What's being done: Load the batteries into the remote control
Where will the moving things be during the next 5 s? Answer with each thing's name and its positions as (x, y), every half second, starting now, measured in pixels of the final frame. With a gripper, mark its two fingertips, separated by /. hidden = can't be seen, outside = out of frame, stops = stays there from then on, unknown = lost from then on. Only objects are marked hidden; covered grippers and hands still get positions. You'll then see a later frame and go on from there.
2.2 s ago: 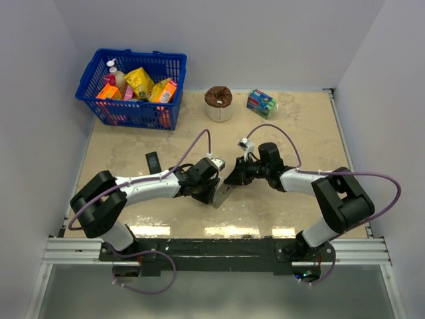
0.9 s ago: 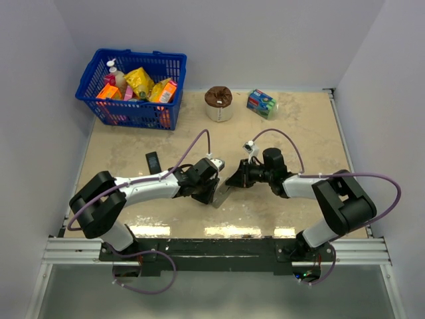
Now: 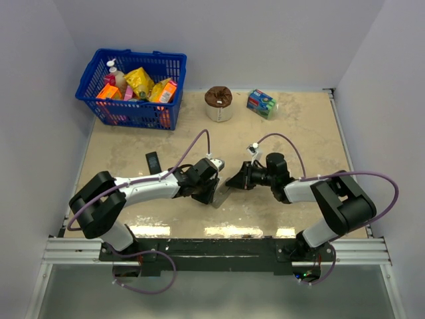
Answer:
robot's left gripper: (206, 198)/(212, 200) (206, 198)/(212, 200) (206, 198)/(212, 201) (201, 195)/(211, 199) (199, 173)/(212, 191) (210, 182)/(213, 194) (220, 191)/(220, 194) (221, 193)/(221, 193) (216, 186)/(216, 186) (217, 183)/(217, 183) (218, 183)/(218, 183)
robot's right gripper: (226, 184)/(227, 184) (230, 185)/(232, 184) (234, 185)/(234, 185) (231, 173)/(232, 172) (229, 186)/(229, 186) (225, 187)/(225, 186) (226, 189)/(226, 188) (225, 189)/(225, 182) (226, 183)/(226, 171) (223, 180)/(223, 169) (220, 177)/(220, 175)

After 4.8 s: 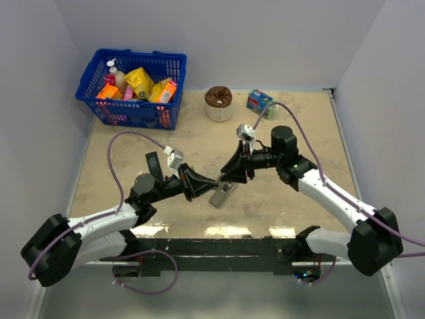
robot's left gripper: (218, 183)/(218, 183) (213, 178)/(219, 188) (202, 185)/(214, 192) (204, 194)/(213, 199) (206, 196)/(214, 200) stops
robot's right gripper: (221, 178)/(221, 171) (222, 178)/(222, 178) (228, 174)/(228, 173) (228, 181)/(229, 181) stops

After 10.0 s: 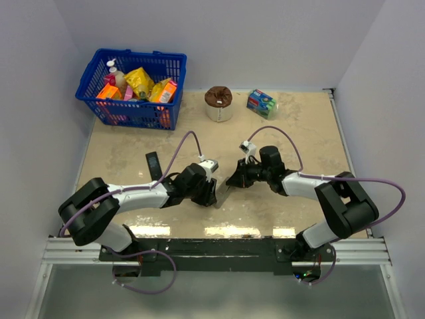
robot's right gripper: (227, 183)/(228, 183) (228, 185)/(230, 184) (228, 185)/(230, 184) (227, 186)/(229, 184) (226, 188)/(230, 185) (226, 189)/(231, 185) (222, 190)/(227, 186) (224, 192)/(230, 186) (223, 187)/(232, 180) (225, 179)/(232, 174) (226, 181)/(231, 178)

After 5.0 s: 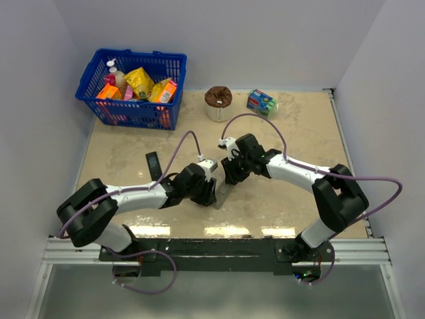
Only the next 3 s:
robot's left gripper: (207, 196)/(216, 200) (208, 197)/(216, 200) (209, 196)/(217, 200) (204, 187)/(216, 192) (150, 142)/(174, 140) (77, 127)/(106, 116) (56, 131)/(86, 117)
robot's right gripper: (226, 181)/(231, 178) (227, 183)/(229, 181) (226, 183)/(227, 182) (222, 174)/(230, 168) (266, 129)/(291, 130) (323, 117)/(351, 129) (330, 118)/(361, 128)

